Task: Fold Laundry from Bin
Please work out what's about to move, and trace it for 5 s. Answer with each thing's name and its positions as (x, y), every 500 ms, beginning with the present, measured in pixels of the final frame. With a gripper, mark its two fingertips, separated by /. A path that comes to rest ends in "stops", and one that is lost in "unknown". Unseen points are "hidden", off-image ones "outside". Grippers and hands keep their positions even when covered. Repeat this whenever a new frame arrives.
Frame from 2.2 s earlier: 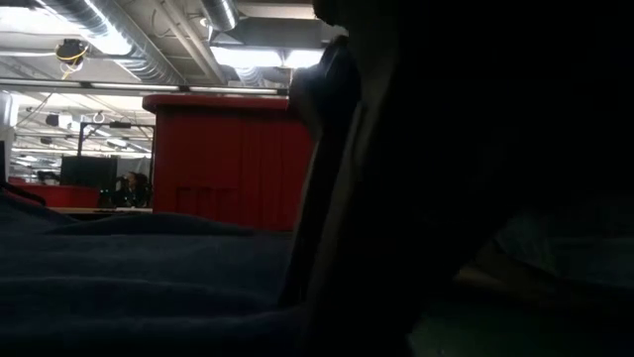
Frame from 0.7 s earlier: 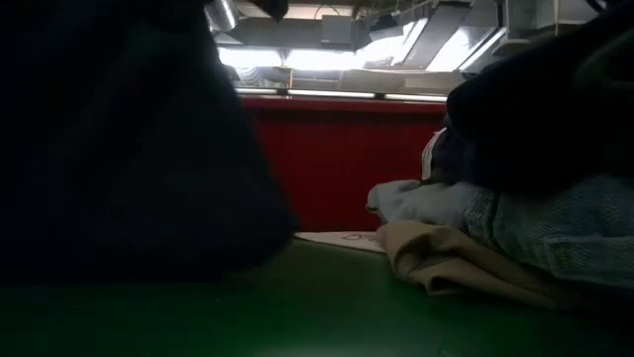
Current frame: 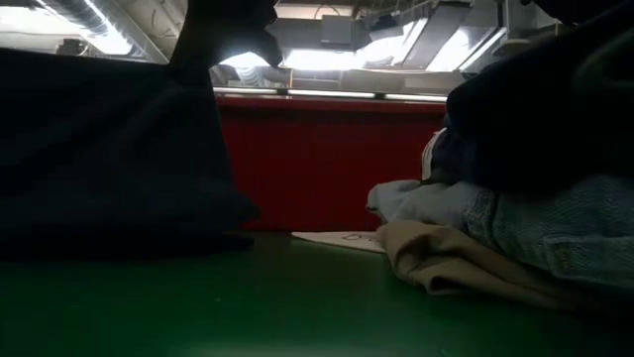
navy blue garment: (104, 161) (107, 167) (107, 173) (109, 189) (107, 203) (105, 216) (104, 224) (113, 225) (128, 227) (134, 228) (134, 228)
right gripper: (180, 82)/(192, 85) (185, 88)/(197, 90) (198, 110)/(209, 112) (208, 140)/(219, 142) (204, 147)/(218, 150) (197, 148)/(215, 151) (199, 173)/(218, 176) (232, 218)/(246, 219) (272, 228)/(282, 228) (298, 211)/(308, 212) (340, 175)/(350, 175)

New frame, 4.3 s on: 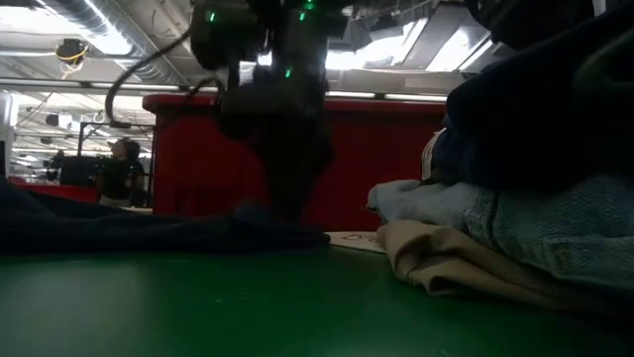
right gripper: (281, 225)/(291, 226) (323, 189)/(334, 190) (365, 153)/(376, 153) (407, 117)/(418, 117) (383, 131)/(394, 129) (364, 144)/(376, 143) (356, 141)/(368, 148) (348, 133)/(358, 152) (339, 132)/(349, 156) (331, 142)/(342, 164) (327, 154)/(338, 177)

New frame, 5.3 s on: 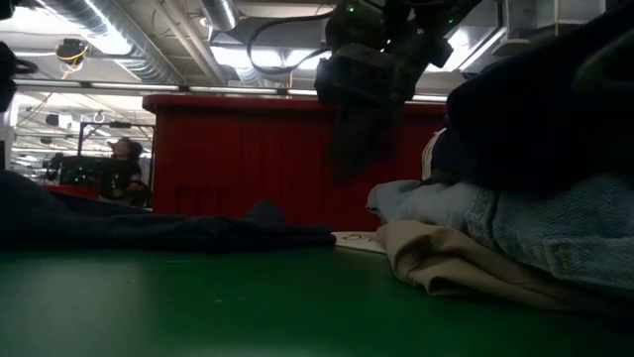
navy blue garment: (139, 226) (139, 226) (139, 226) (139, 226) (139, 226) (144, 227) (153, 203) (162, 178) (232, 116) (317, 44) (399, 9)
right gripper: (328, 159)/(339, 182) (308, 163)/(323, 188) (275, 198)/(299, 214) (251, 217)/(284, 227) (249, 218)/(283, 228) (260, 220)/(273, 226) (268, 163)/(282, 167) (276, 106)/(290, 109) outside outside outside

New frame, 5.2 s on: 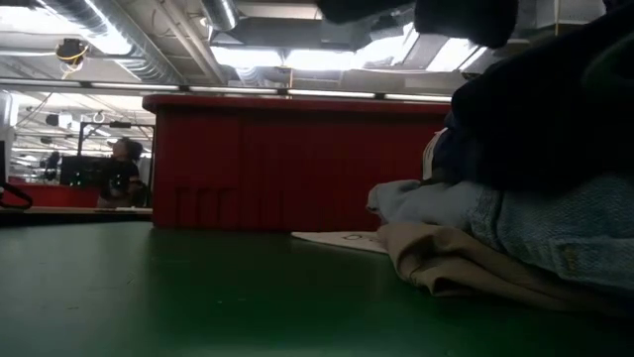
navy blue garment: (431, 5) (525, 3) (531, 21) (536, 39) (528, 63) (497, 95) (467, 127) (461, 134) (461, 134) (461, 134) (480, 111)
right gripper: outside outside outside outside (469, 71)/(479, 76) (465, 86)/(476, 91) (461, 101)/(473, 106) (461, 94)/(475, 102) (453, 85)/(469, 95) (447, 88)/(462, 98) (451, 81)/(465, 91)

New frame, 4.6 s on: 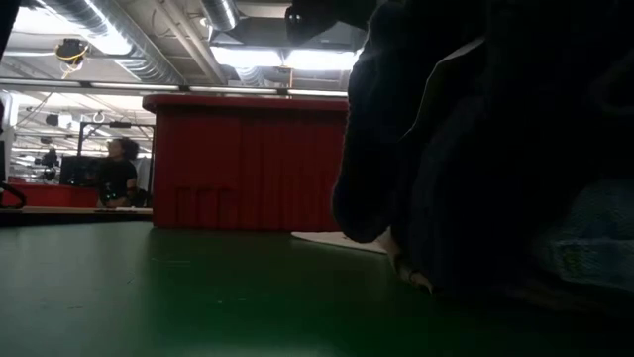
navy blue garment: (461, 134) (485, 106) (510, 78) (535, 50) (541, 50) (544, 50) (545, 50) (536, 59) (527, 69) stops
right gripper: (446, 89)/(461, 99) (452, 79)/(466, 89) (459, 69)/(472, 78) (466, 60)/(477, 67) (480, 49)/(492, 56) (494, 65)/(506, 72) (497, 82)/(509, 88) (490, 79)/(502, 85) (485, 78)/(497, 85) (485, 84)/(497, 91) (485, 84)/(497, 91)

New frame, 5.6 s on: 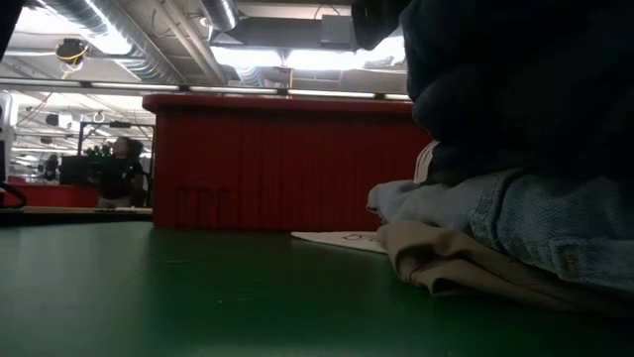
right gripper: (485, 84)/(497, 91) (490, 109)/(502, 114) (484, 107)/(496, 112) (477, 112)/(489, 116) (459, 126)/(474, 127) (444, 141)/(459, 139) (433, 150)/(448, 147) (433, 147)/(447, 144) (435, 141)/(449, 138) (435, 141)/(449, 138) (432, 150)/(446, 147)

